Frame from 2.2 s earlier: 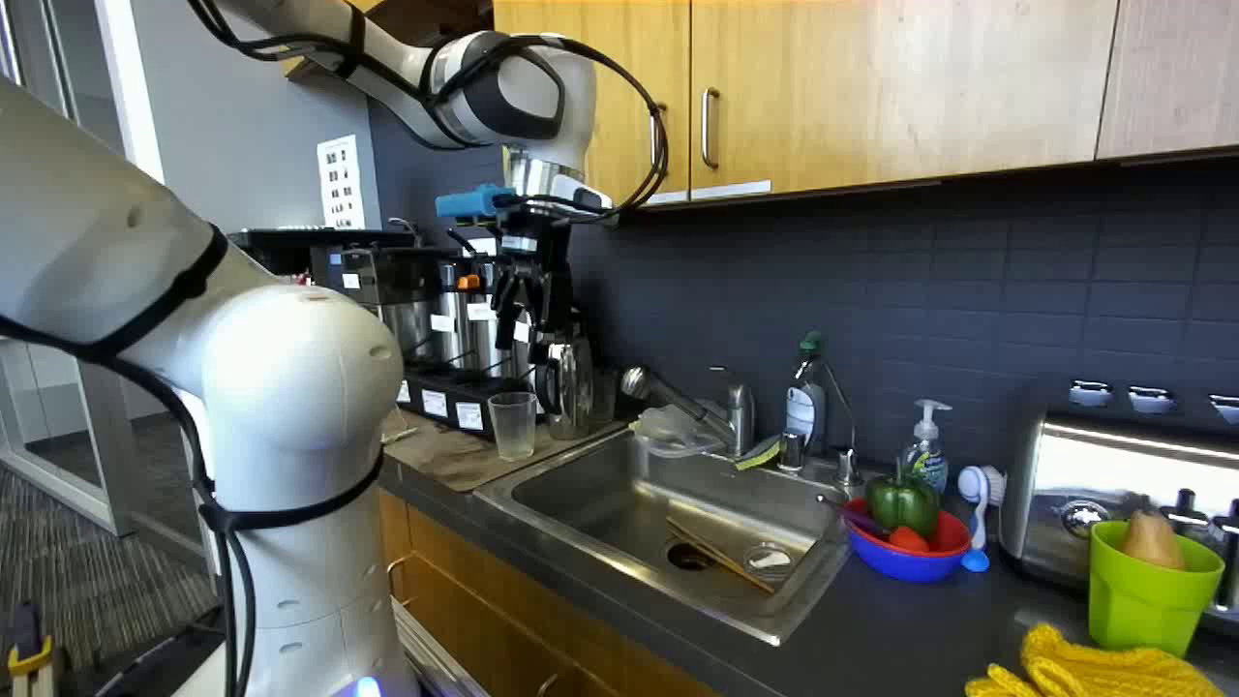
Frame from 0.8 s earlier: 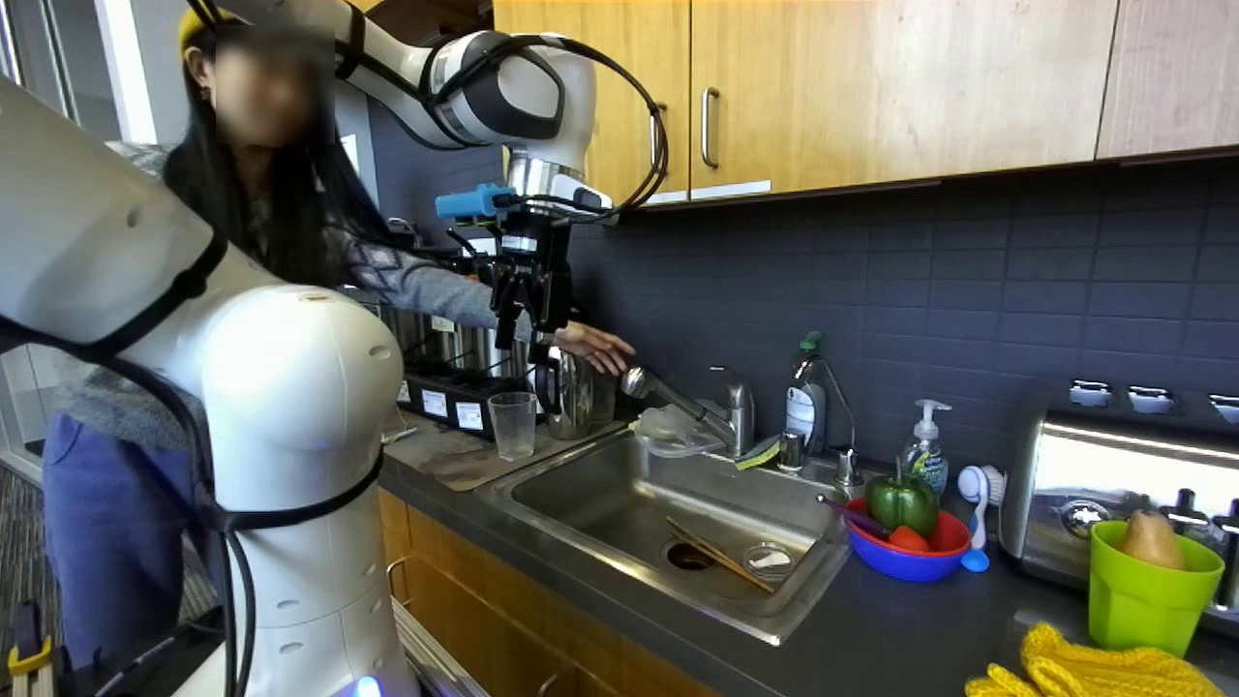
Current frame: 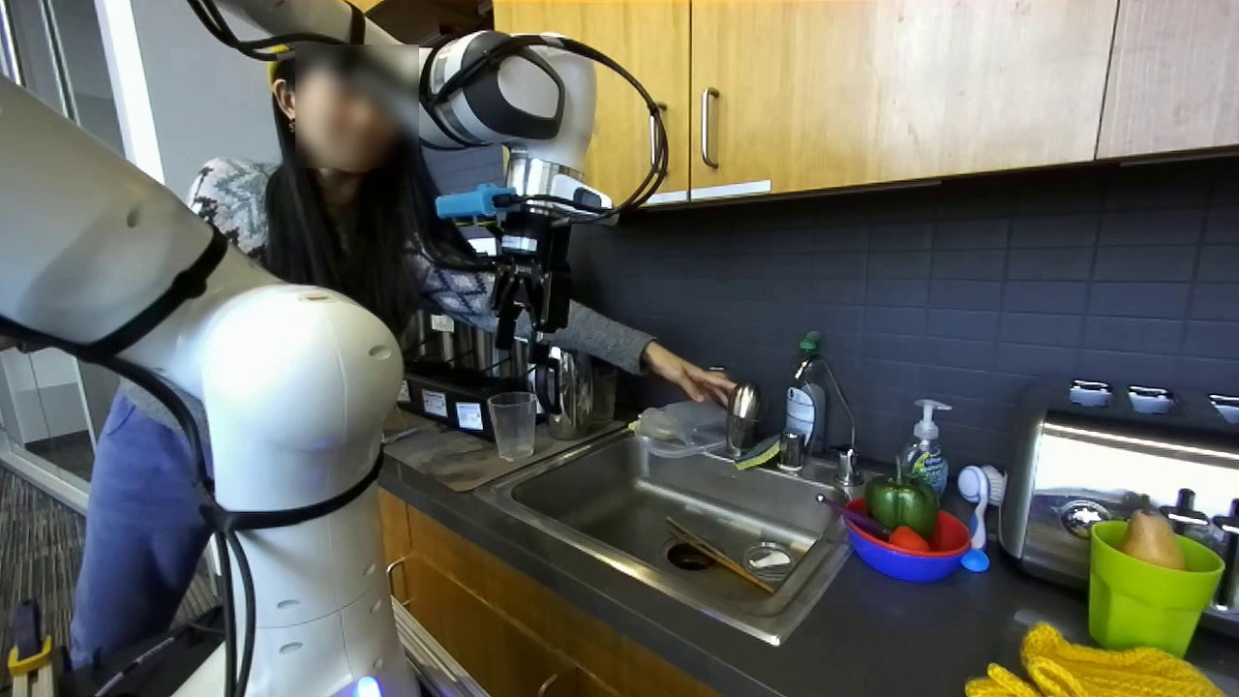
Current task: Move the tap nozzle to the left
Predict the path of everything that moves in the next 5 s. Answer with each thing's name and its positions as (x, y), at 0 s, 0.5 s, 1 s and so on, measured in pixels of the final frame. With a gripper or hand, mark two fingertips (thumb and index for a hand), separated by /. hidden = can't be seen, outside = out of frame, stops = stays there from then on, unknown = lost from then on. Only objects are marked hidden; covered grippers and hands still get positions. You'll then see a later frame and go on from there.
human hand: (712, 379)/(741, 389) (711, 379)/(740, 387) (695, 360)/(725, 366) (463, 234)/(490, 237) (176, 370)/(191, 385) outside outside outside outside outside outside

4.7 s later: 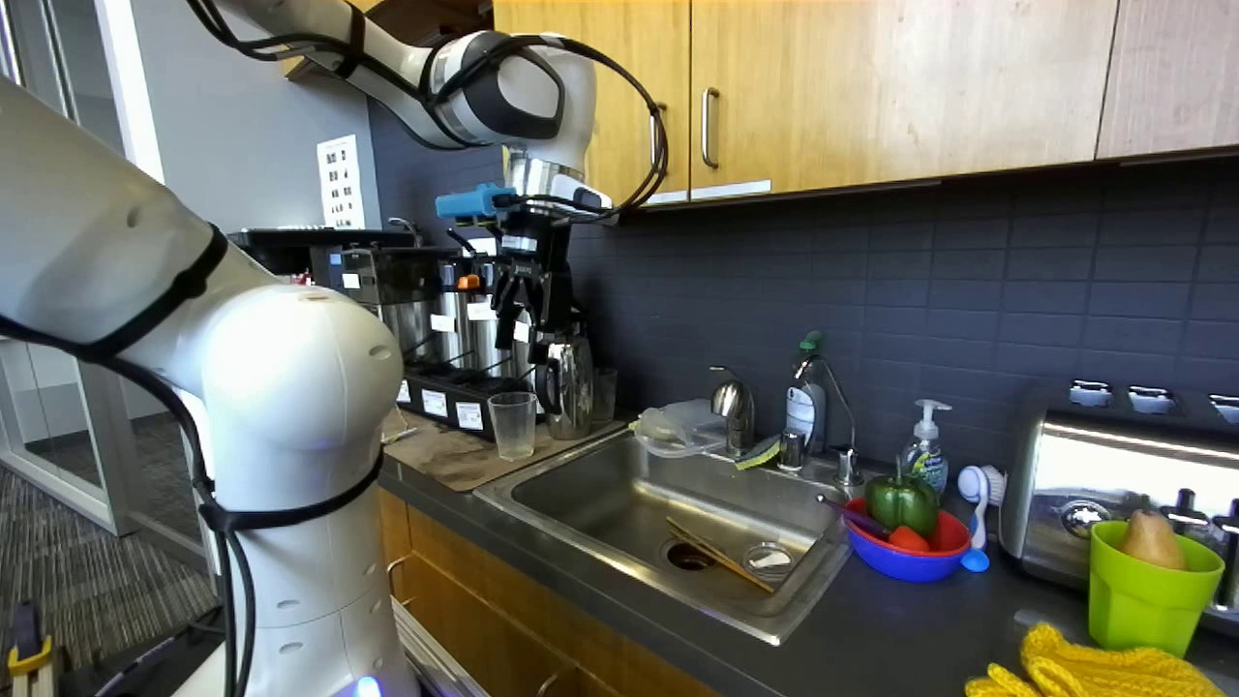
gripper: (537, 364)/(505, 350) (537, 364)/(505, 350) (537, 364)/(505, 350) (537, 364)/(505, 350) (537, 364)/(505, 350) (538, 364)/(506, 349) (566, 357)/(531, 342) (611, 351)/(579, 328) (634, 348)/(616, 305) (631, 375)/(623, 325) (639, 399)/(625, 350)

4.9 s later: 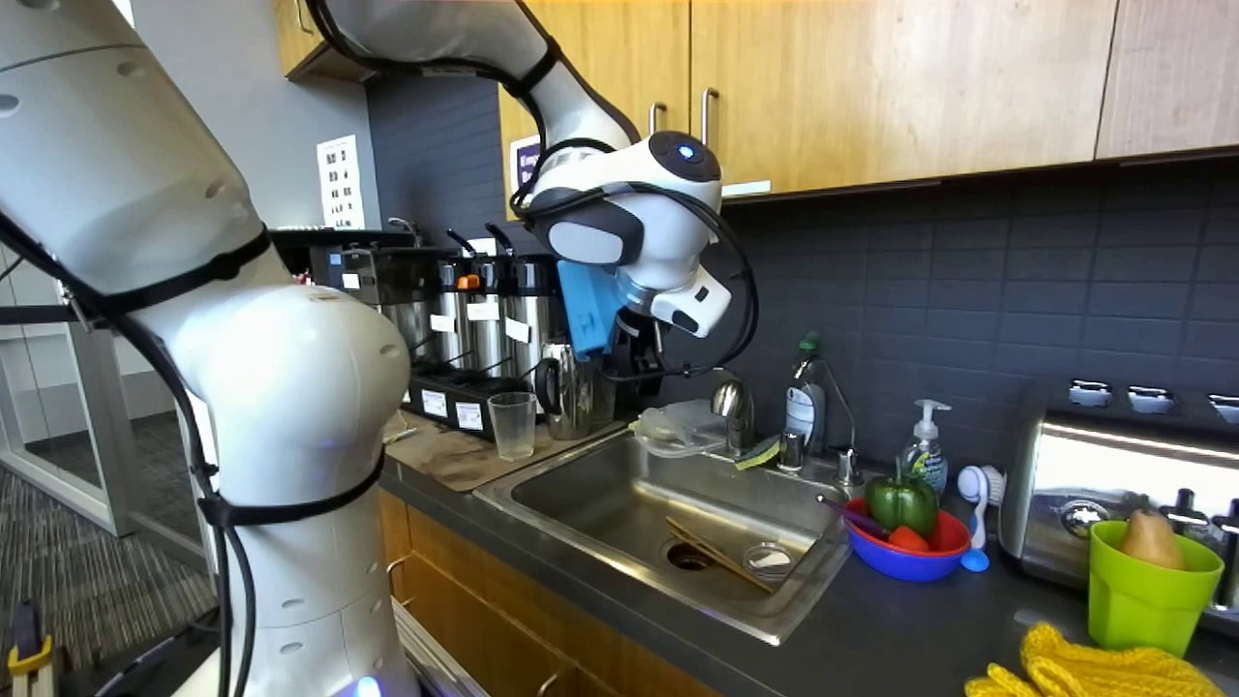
gripper: (636, 394)/(623, 345) (653, 412)/(637, 362) (678, 413)/(660, 362) (677, 413)/(660, 362) (701, 406)/(681, 352) (733, 395)/(717, 337) (747, 396)/(734, 338) (749, 398)/(733, 343) (743, 408)/(726, 353) (729, 421)/(713, 368) (722, 430)/(707, 376)

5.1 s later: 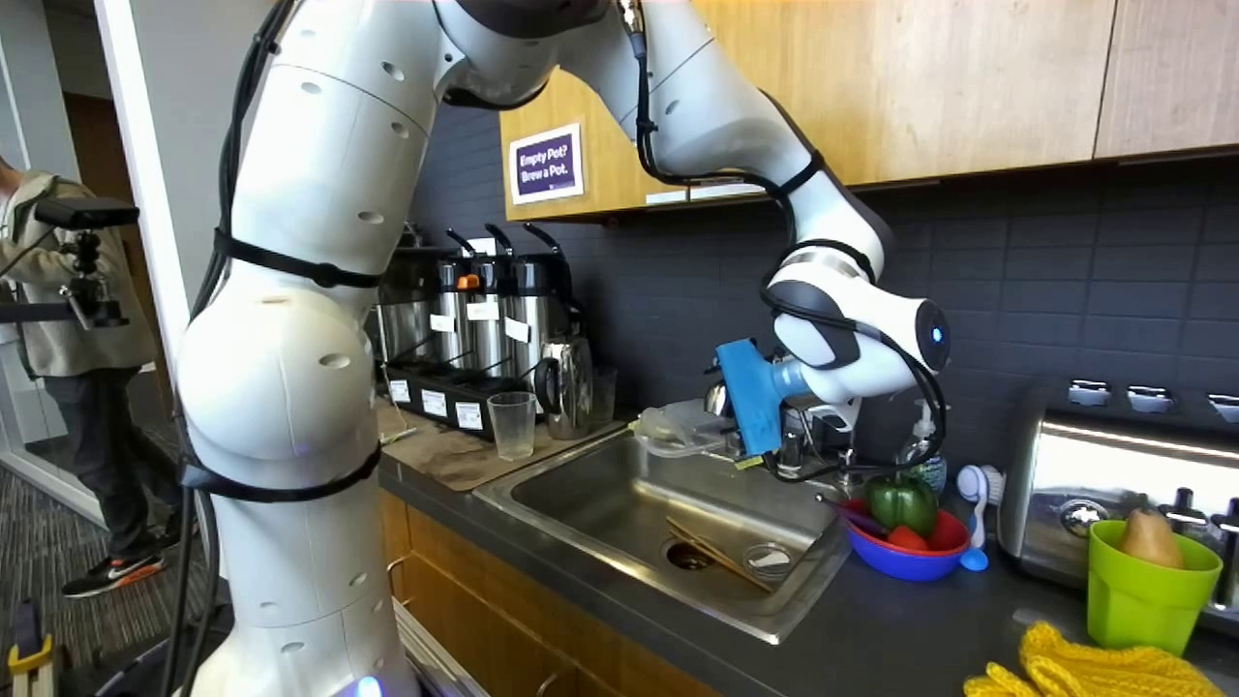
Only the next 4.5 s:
chrome tap nozzle: (728, 410) (728, 410) (726, 410) (721, 410) (712, 410) (703, 410) (692, 407) stops
gripper: (722, 428)/(707, 375) (728, 418)/(711, 367) (728, 416)/(712, 366) (715, 428)/(700, 378) (699, 426)/(685, 377) (686, 422)/(673, 374) (661, 422)/(649, 375) (644, 420)/(631, 373) (628, 413)/(616, 367) (633, 402)/(617, 357)

